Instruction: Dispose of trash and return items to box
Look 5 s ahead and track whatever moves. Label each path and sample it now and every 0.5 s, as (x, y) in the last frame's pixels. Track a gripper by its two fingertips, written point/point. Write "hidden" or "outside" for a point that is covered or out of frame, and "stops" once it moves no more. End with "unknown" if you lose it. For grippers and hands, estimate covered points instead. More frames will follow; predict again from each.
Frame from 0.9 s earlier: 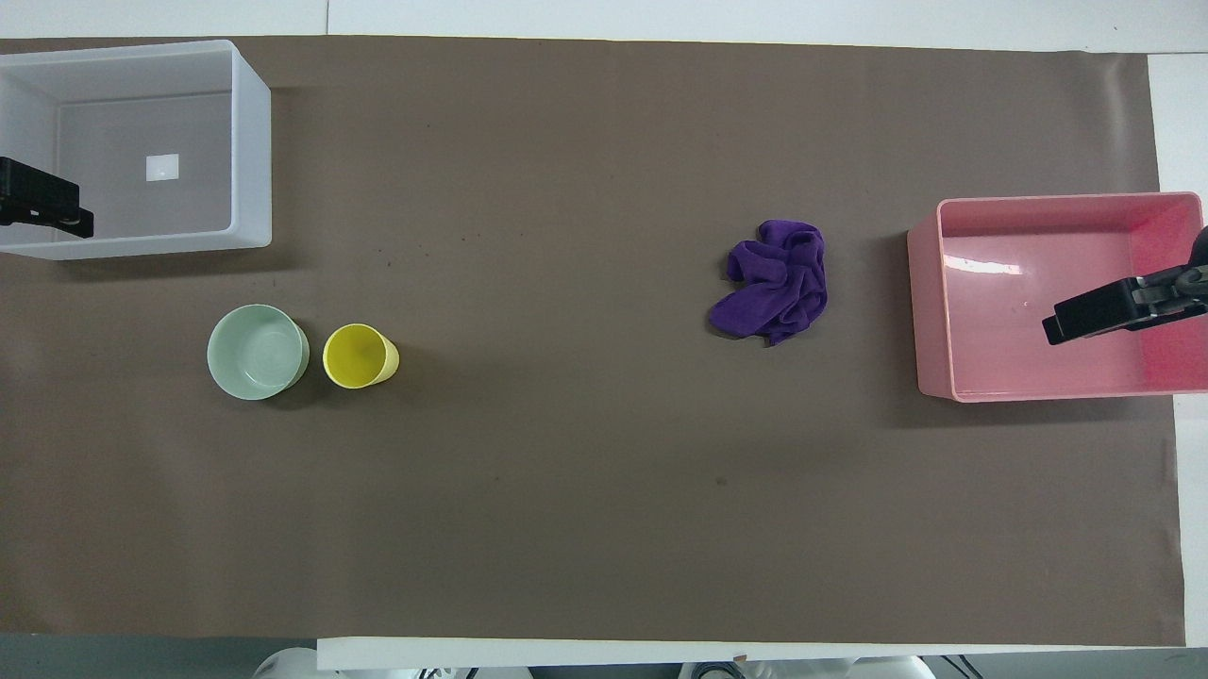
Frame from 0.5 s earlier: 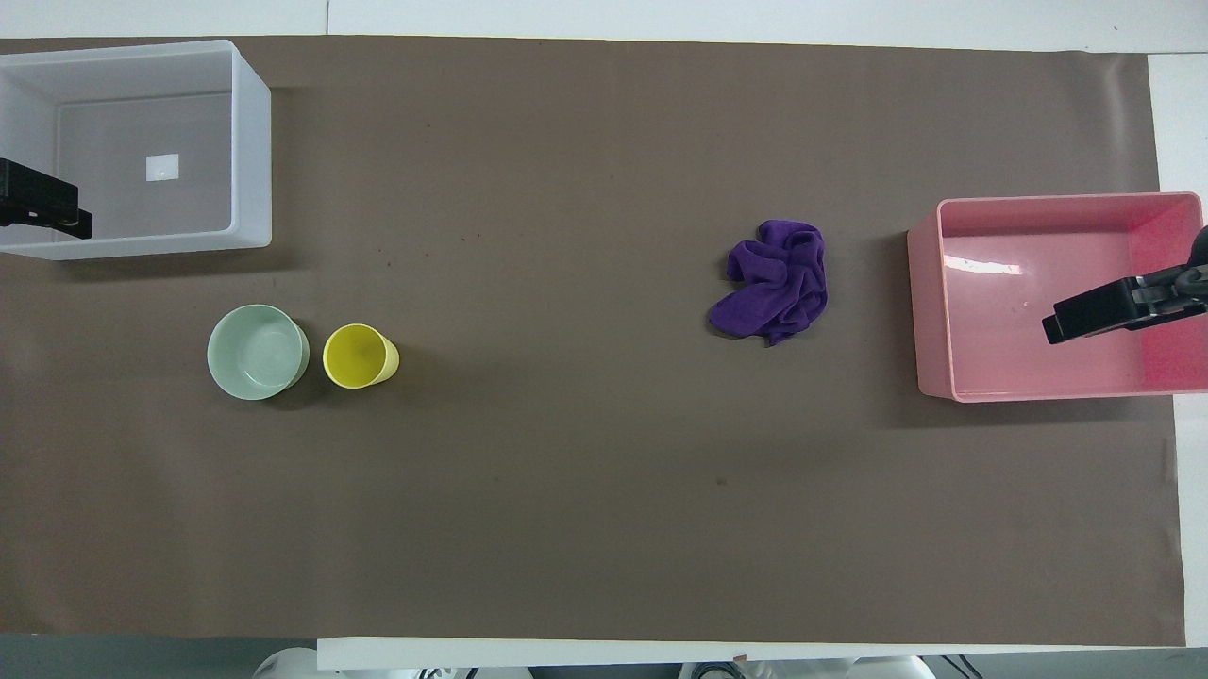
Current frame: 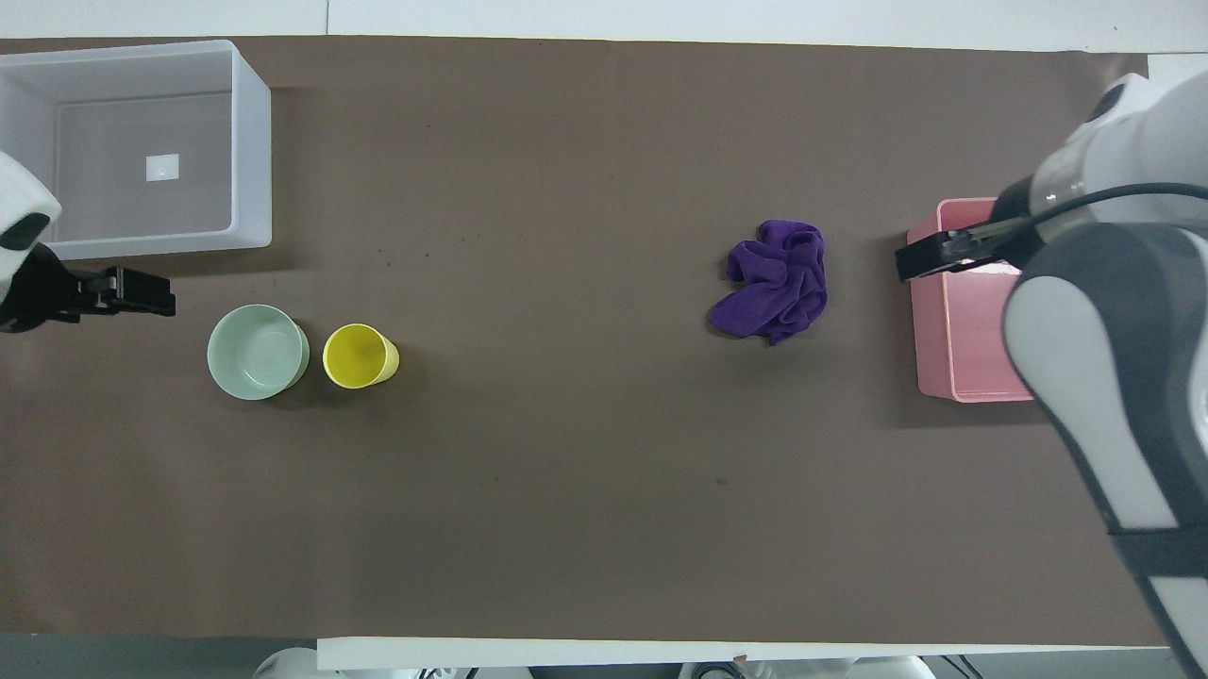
pale green bowl: (259, 351) (259, 351) (261, 352) (262, 370) (214, 352) (128, 195) (173, 157) stops
purple cloth: (772, 283) (772, 283) (780, 279) (856, 271) (994, 280) (1093, 314) (1015, 322) (1001, 319) stops
robot's left gripper: (164, 304)/(73, 311) (246, 373)/(174, 380) (249, 376)/(214, 380) (229, 376)/(227, 376) (166, 362)/(164, 362) (69, 205)/(67, 206) (126, 169)/(123, 170) (126, 139)/(73, 156) (248, 246)/(168, 267) (349, 366)/(293, 379) (324, 365)/(318, 367)
robot's right gripper: (988, 254)/(904, 271) (849, 266)/(785, 280) (813, 277)/(787, 283) (868, 261)/(858, 263) (1037, 272)/(1024, 273) (1143, 306)/(1131, 307) (1047, 319)/(1039, 320) (1075, 302)/(1028, 313) (1068, 275)/(990, 283) (1061, 275)/(971, 278) (1165, 287)/(1063, 287)

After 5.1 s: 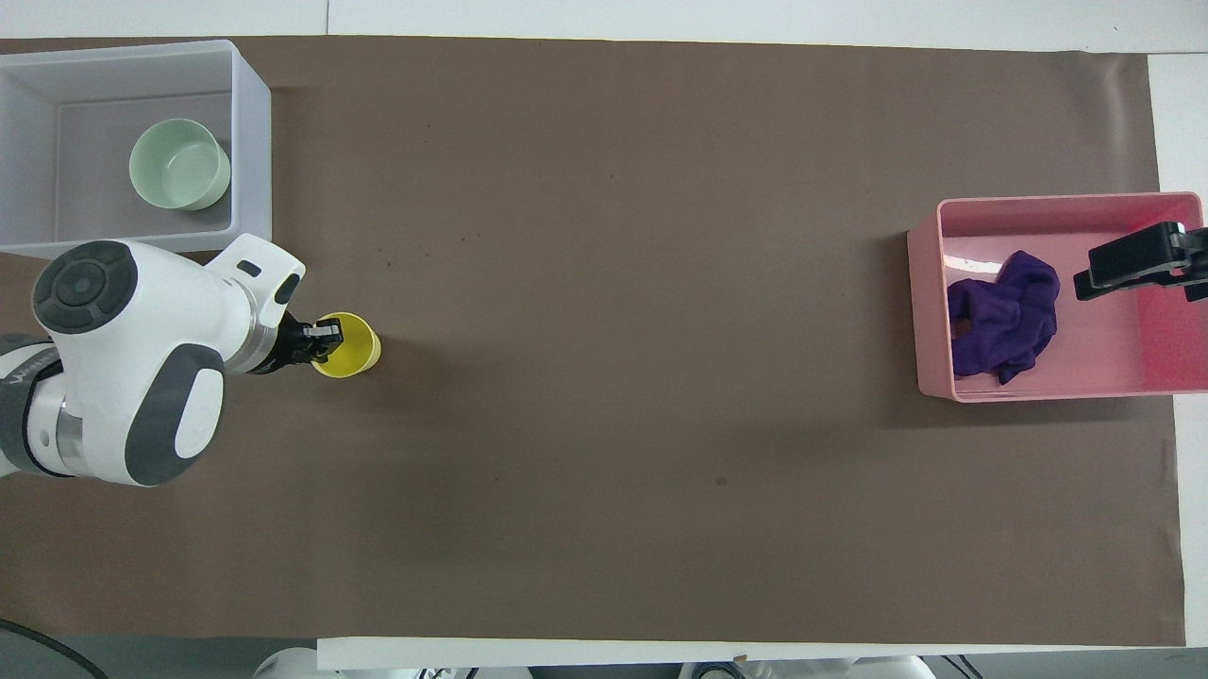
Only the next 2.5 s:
yellow cup: (345, 345) (208, 199) (150, 155) (169, 164) stops
robot's left gripper: (319, 352)/(315, 353) (174, 215)/(171, 217) (123, 174)/(120, 176) (157, 149)/(122, 174) (156, 162)/(85, 204) (108, 260)/(7, 279)
robot's right gripper: (1185, 289)/(1083, 288) (1194, 296)/(1094, 296) (1154, 293)/(1056, 300) (1127, 295)/(1029, 307) stops

